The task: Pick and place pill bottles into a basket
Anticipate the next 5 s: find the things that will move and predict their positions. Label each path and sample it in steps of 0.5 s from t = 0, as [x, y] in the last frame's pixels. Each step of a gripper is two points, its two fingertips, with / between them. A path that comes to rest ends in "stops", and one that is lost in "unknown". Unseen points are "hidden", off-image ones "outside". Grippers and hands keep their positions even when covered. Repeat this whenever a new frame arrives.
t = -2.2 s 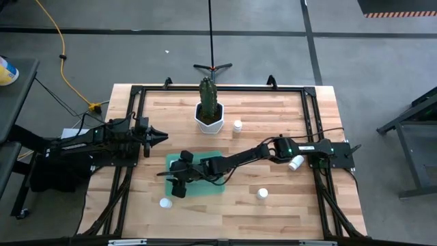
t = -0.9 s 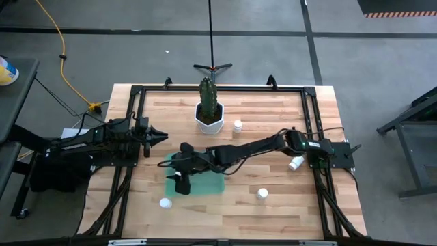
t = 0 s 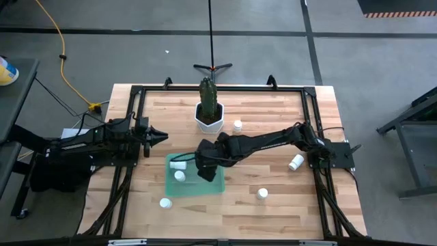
robot's right gripper: [207, 162]/[212, 153] [226, 155]/[233, 148] [230, 144]/[237, 138] [232, 128]/[240, 122] [235, 127]/[243, 121] [238, 132]/[246, 126] [264, 130]/[272, 126] [271, 149]/[278, 144] [269, 147]/[275, 139] [258, 149]/[264, 139] [239, 131]/[247, 122]

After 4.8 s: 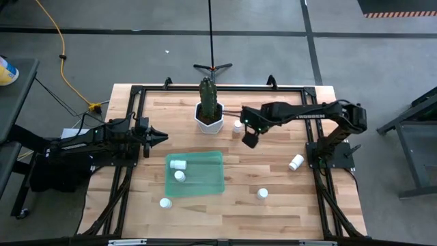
robot's right gripper: [248, 137]/[255, 127] [234, 125]/[243, 116] [232, 128]/[241, 121] [233, 127]/[242, 120] [232, 130]/[242, 123] [233, 129]/[241, 124] [236, 128]/[238, 127] [236, 129]/[238, 128] [230, 130]/[239, 123] [228, 125]/[238, 119] [227, 128]/[237, 122]

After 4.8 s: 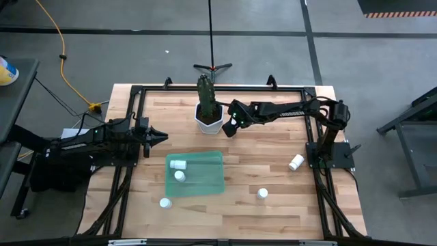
white pill bottle: [236, 126] [236, 126] hidden hidden hidden hidden hidden hidden [218, 158] [210, 164] hidden
robot's right gripper: [227, 127]/[236, 121] [228, 127]/[236, 122] [230, 126]/[234, 123] [231, 128]/[235, 125] [234, 128]/[238, 124] [234, 119]/[239, 115] [234, 122]/[239, 118] [231, 140]/[236, 136] [220, 156]/[226, 152] [204, 165]/[209, 161] [197, 167]/[201, 163]

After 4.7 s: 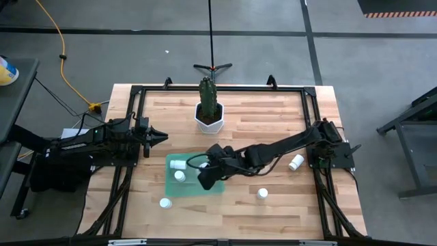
robot's right gripper: [201, 170]/[205, 165] [194, 164]/[198, 159] [186, 156]/[191, 150] [191, 159]/[195, 153] [192, 160]/[196, 154] [189, 164]/[193, 159] [189, 163]/[192, 158] [189, 165]/[193, 159] stops

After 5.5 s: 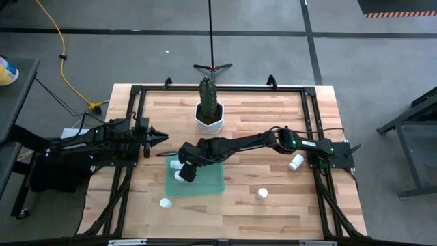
robot's right gripper: [185, 167]/[191, 158] [181, 159]/[187, 150] [194, 145]/[200, 135] [228, 141]/[233, 129] [236, 145]/[241, 133] [249, 127]/[255, 114] [270, 111]/[276, 98] [302, 116]/[309, 107] [314, 132]/[318, 124] [313, 150]/[317, 142] [317, 161]/[319, 153]

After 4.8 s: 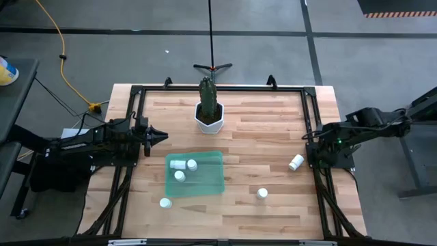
robot's right gripper: [316, 159]/[319, 151] [316, 165]/[317, 155] [314, 166]/[314, 156] [312, 164]/[312, 153] [313, 155]/[316, 146] [312, 154]/[314, 146] [302, 153]/[304, 145] [296, 151]/[297, 143] [294, 158]/[295, 152] [296, 163]/[296, 156] [297, 158]/[297, 150]

